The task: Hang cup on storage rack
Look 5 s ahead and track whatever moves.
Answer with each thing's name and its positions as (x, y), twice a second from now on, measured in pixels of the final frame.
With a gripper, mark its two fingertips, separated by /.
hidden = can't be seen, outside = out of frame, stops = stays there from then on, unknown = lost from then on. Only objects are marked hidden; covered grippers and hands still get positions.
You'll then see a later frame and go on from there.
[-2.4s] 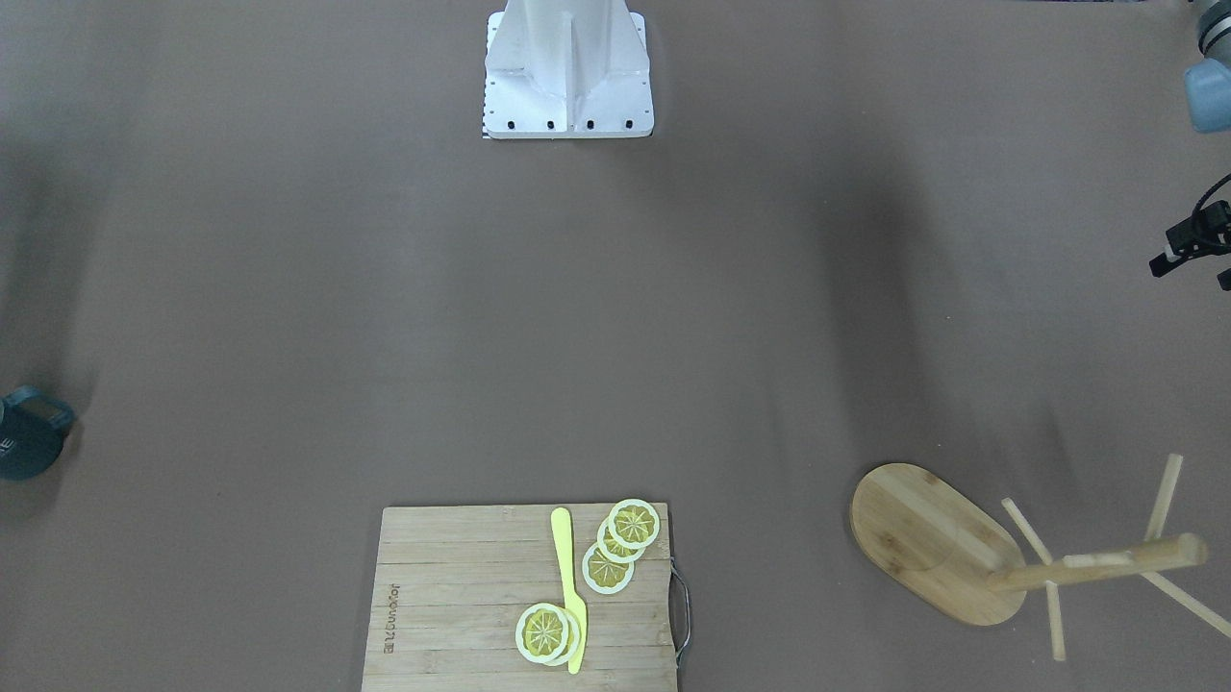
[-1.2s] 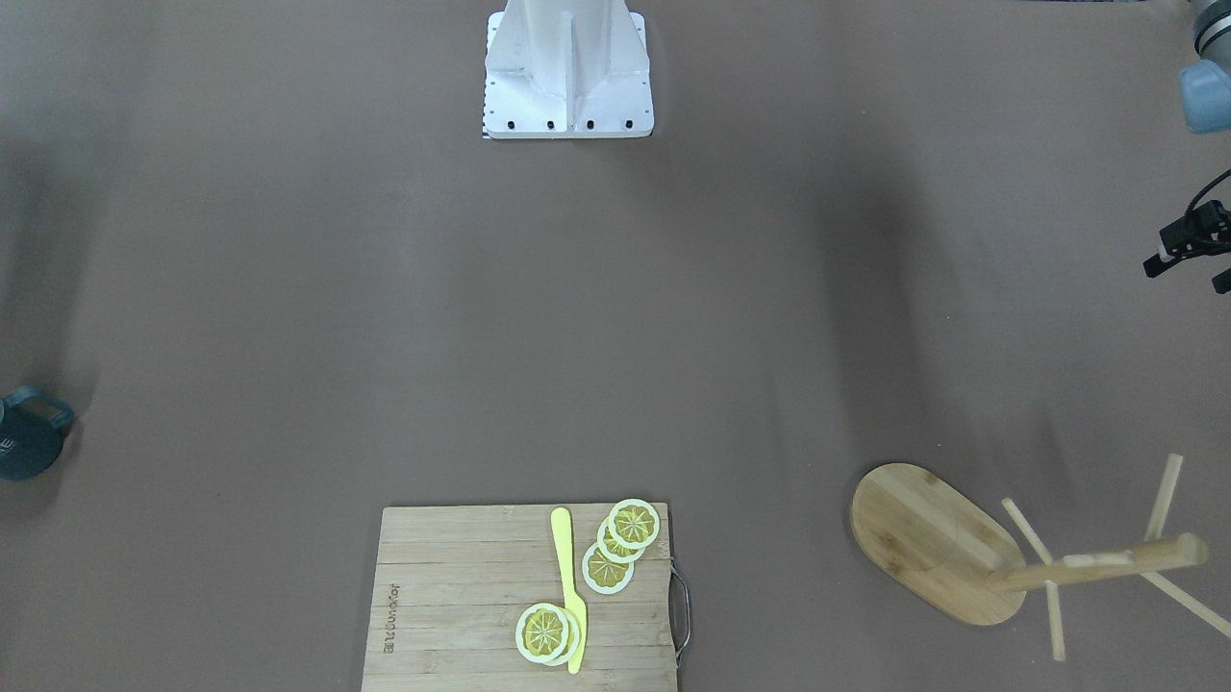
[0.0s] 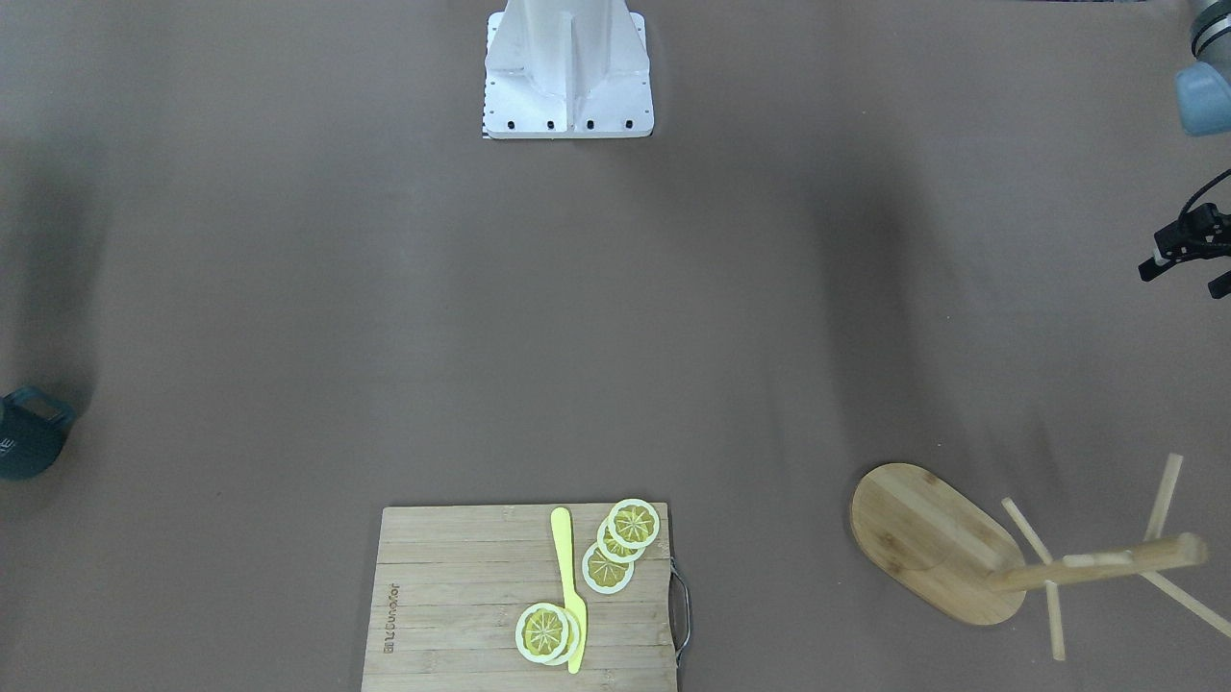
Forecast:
dark teal mug: (27, 434) (27, 434) (27, 434) (81, 423) (187, 401) (292, 378) (381, 346) (469, 315) (558, 283) stops
robot's left gripper: (1210, 294)/(1145, 277) (1209, 293)/(1145, 277) (1209, 293)/(1145, 277) (1209, 294)/(1145, 278) (1209, 295)/(1144, 278) (1209, 297)/(1144, 279) (1209, 298)/(1144, 279) (1208, 299)/(1143, 279) (1200, 299)/(1135, 278) (1149, 308)/(1085, 278) (998, 315)/(947, 267)
robot's right gripper: outside outside outside outside outside (244, 370)/(241, 370) (458, 300)/(454, 300) (515, 273)/(512, 273) (528, 267)/(521, 266) (542, 269)/(480, 266) (440, 305)/(367, 303)

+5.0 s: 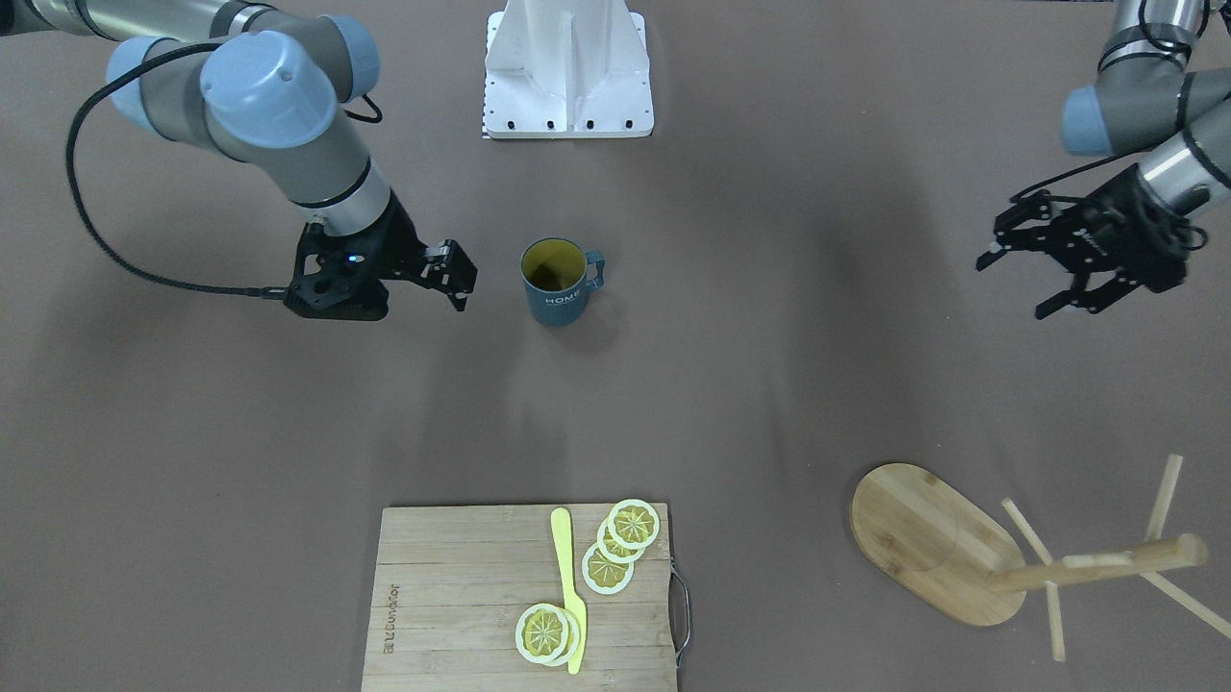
robot's left gripper: (1008, 315)/(955, 268) (832, 291)/(791, 233) (699, 266)/(665, 203) (629, 259)/(602, 201) (618, 264)/(594, 207) (611, 273)/(592, 221) (609, 289)/(589, 240) (610, 290)/(591, 241) (597, 283)/(576, 233) (601, 285)/(582, 240) (595, 281)/(584, 254)
robot's right gripper: (445, 303)/(372, 301) (311, 342)/(233, 343) (153, 360)/(67, 365) outside outside outside outside stops

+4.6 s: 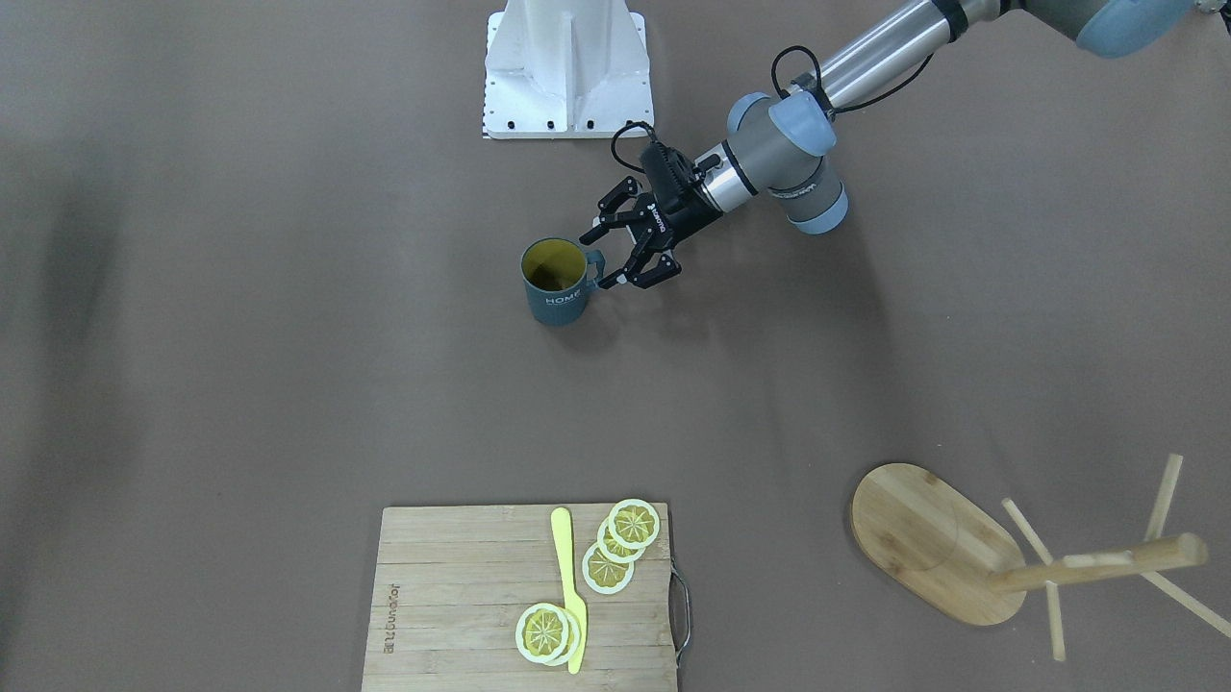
dark teal mug: (560, 283) (561, 283) (586, 309) (613, 338) (653, 373) (784, 450) (893, 507) (951, 532) (986, 544) (1019, 555) (1040, 563)
robot's left gripper: (601, 286)/(583, 242) (595, 281)/(584, 254) (592, 279)/(587, 267) (614, 305)/(604, 293) (691, 362)/(679, 351) (783, 408)/(775, 400) (890, 455)/(893, 454) (941, 476)/(954, 480) (992, 489)/(1011, 495) (1016, 496)/(1039, 504) (1039, 511)/(1063, 518)

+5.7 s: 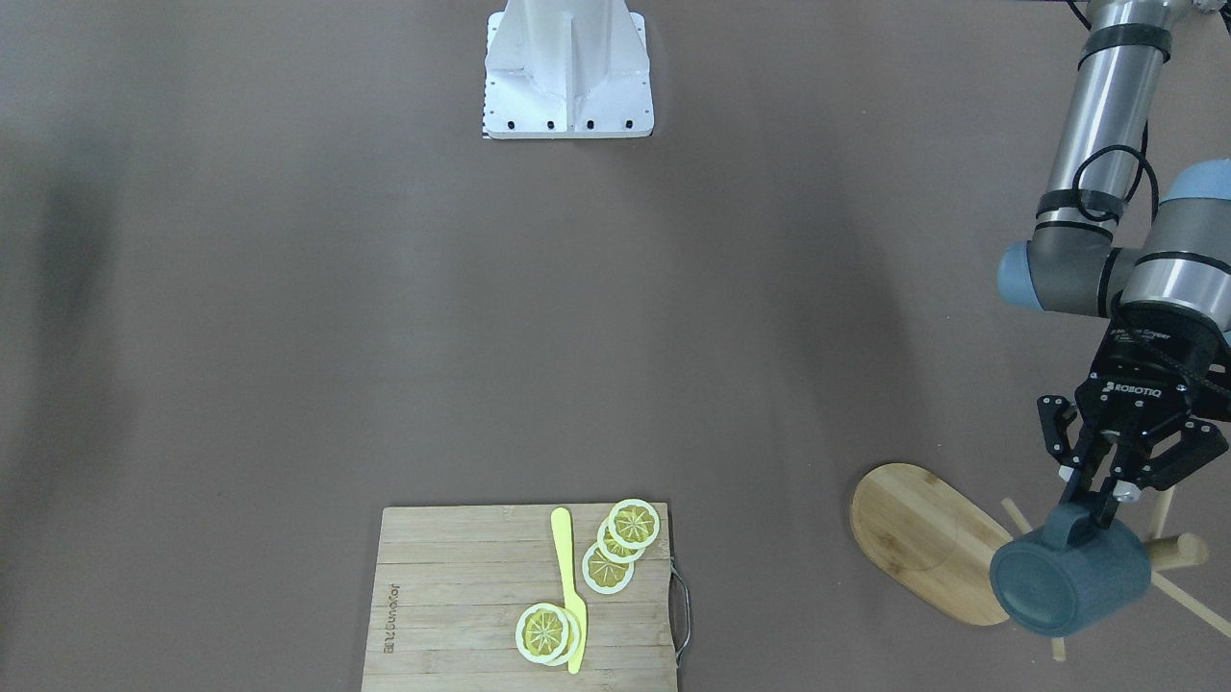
robot's left gripper: (1068, 518)/(1092, 525) (1071, 521)/(1095, 528) (1043, 503)/(1134, 530) (1047, 468)/(1147, 494) (1135, 449)/outside outside outside outside outside outside outside

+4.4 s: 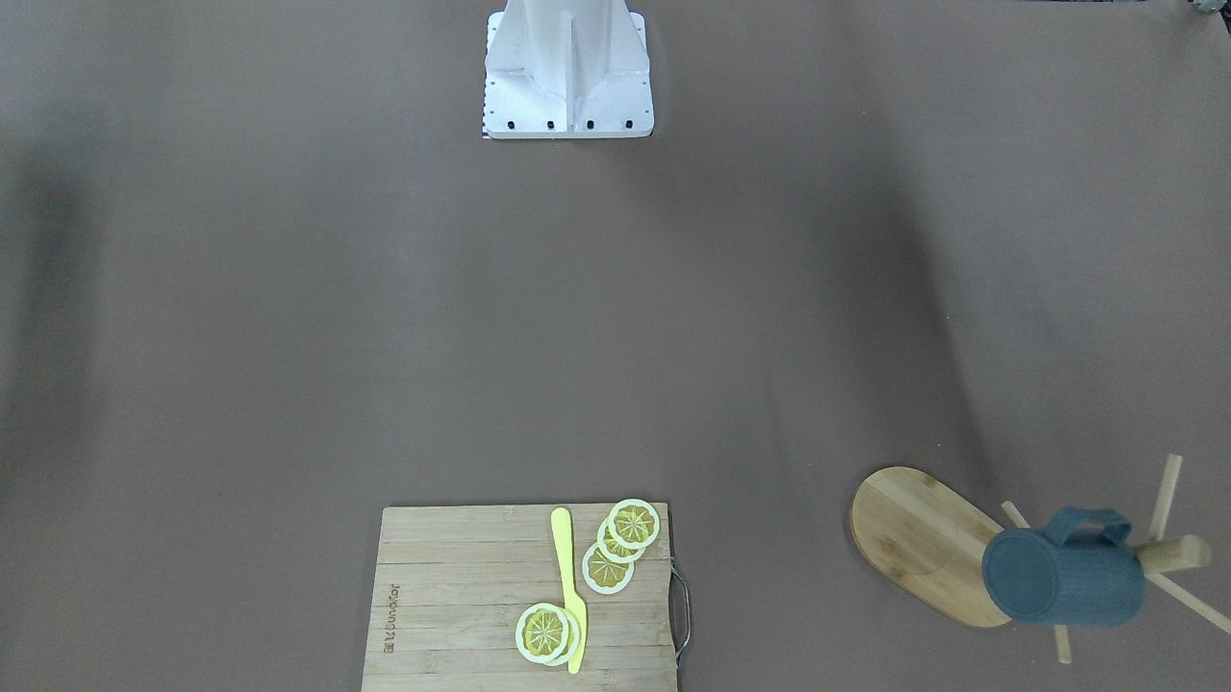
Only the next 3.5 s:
robot's left gripper: outside outside outside outside outside/(1225, 261) outside/(1220, 274) outside/(1220, 294) outside/(1216, 287)

